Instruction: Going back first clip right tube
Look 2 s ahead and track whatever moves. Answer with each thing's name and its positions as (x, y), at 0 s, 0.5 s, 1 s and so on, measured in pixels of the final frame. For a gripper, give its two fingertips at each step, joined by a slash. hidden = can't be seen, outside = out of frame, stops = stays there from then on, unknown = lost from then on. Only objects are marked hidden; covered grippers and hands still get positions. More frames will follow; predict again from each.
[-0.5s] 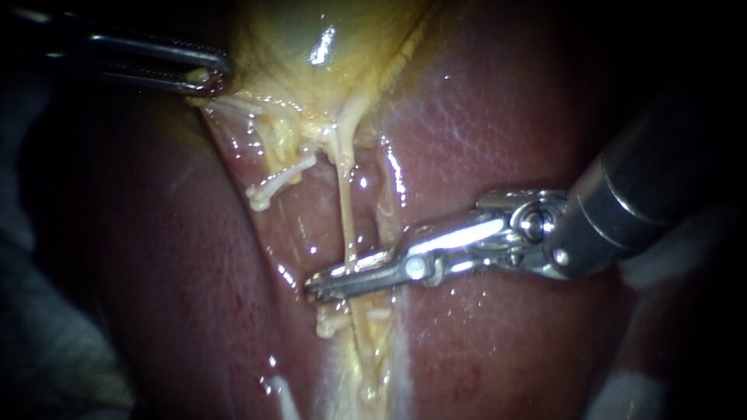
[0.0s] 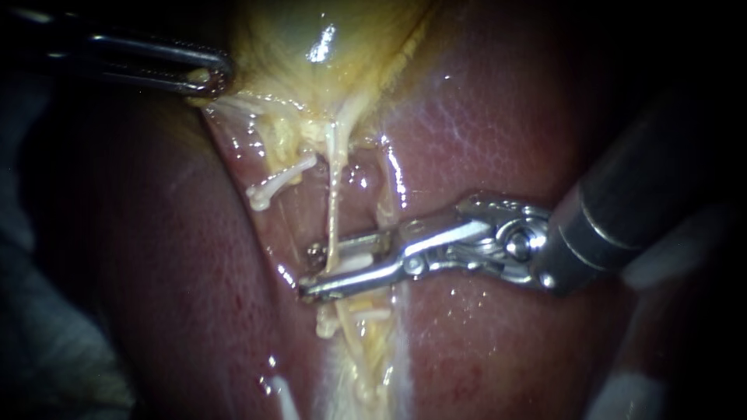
white surgical clip: (340, 268) (352, 266) (353, 276) (354, 266) (353, 267)
right gripper: (309, 250)/(301, 289) (327, 241)/(324, 295) (331, 256)/(332, 314) (370, 222)/(370, 285) (426, 190)/(425, 260)

